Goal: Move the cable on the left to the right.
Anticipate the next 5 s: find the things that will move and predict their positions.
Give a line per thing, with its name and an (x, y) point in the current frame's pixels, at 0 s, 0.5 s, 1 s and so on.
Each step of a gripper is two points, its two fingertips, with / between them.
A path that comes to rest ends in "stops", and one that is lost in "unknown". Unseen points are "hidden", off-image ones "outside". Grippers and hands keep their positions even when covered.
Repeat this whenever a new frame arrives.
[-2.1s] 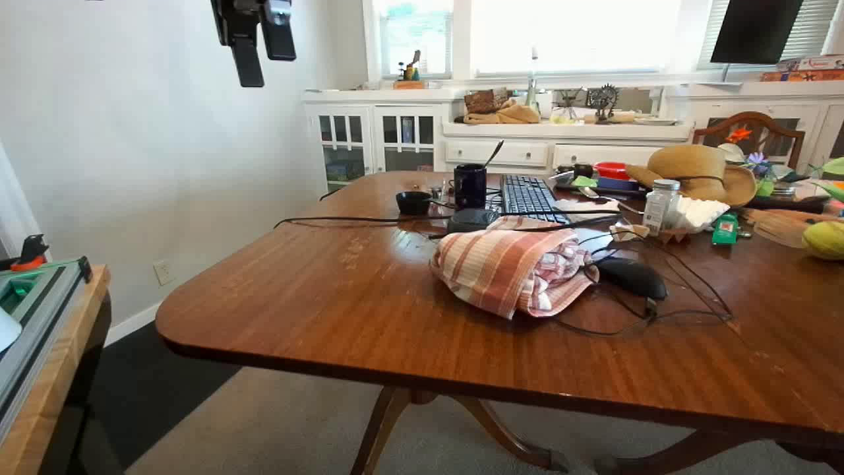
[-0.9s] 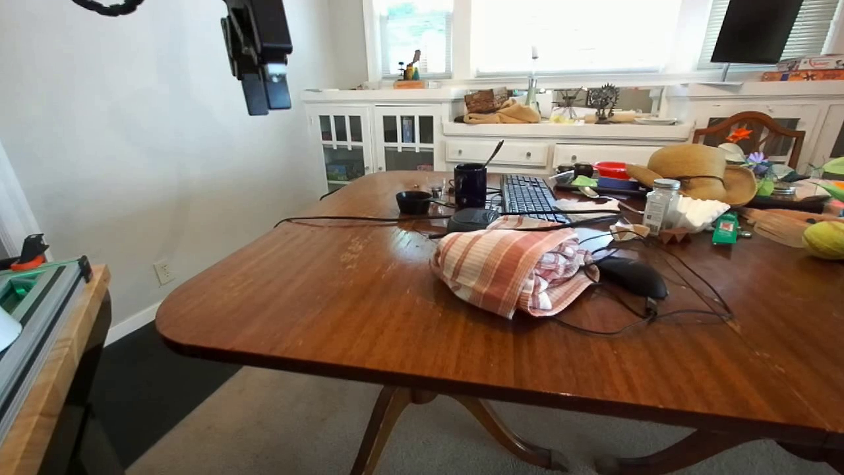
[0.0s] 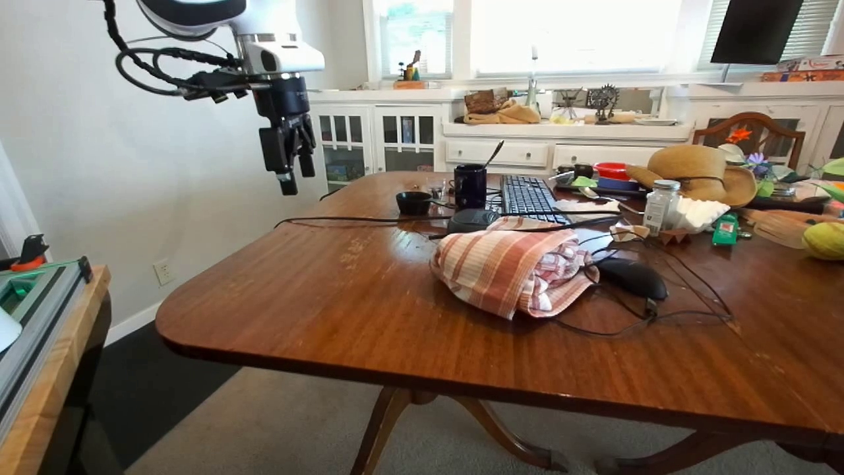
black power cable: (430, 218) (430, 218) (430, 218) (430, 218) (430, 218) (430, 218) (430, 218) (434, 205) (440, 183) (452, 160) (483, 131)
gripper: (291, 193)/(307, 177) (296, 216)/(319, 199) (301, 213)/(322, 195) (300, 220)/(317, 202) (309, 224)/(323, 207) (320, 224)/(329, 212) (326, 219)/(327, 217) (326, 214)/(327, 212) (349, 157)/(351, 155) (376, 116)/(378, 114) (412, 78)/(414, 76)

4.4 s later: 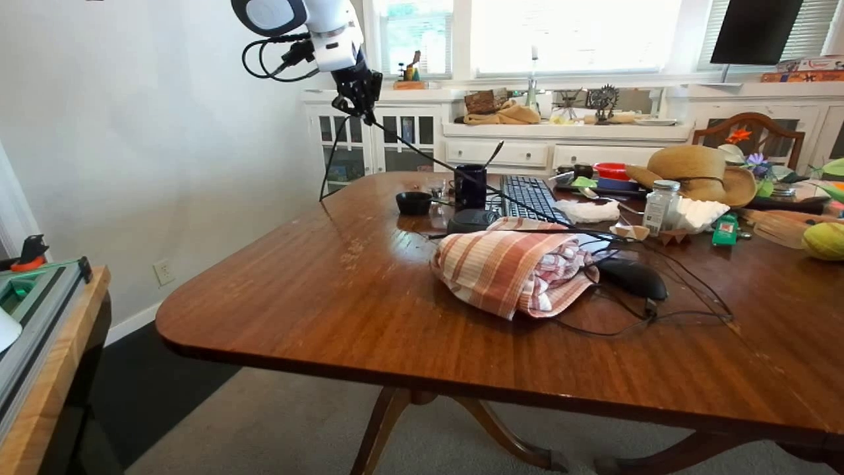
black power cable: (446, 166) (477, 137) (509, 108) (548, 98) (547, 125) (527, 167) (504, 211) (495, 214) (487, 221) stops
gripper: (370, 123)/(372, 121) (404, 86)/(407, 83) (443, 31)/(446, 27) outside (489, 29)/(492, 24) (470, 116)/(473, 111) (438, 183)/(441, 180) (422, 195)/(435, 184) (389, 157)/(420, 131) (343, 144)/(378, 125) (327, 136)/(364, 121)

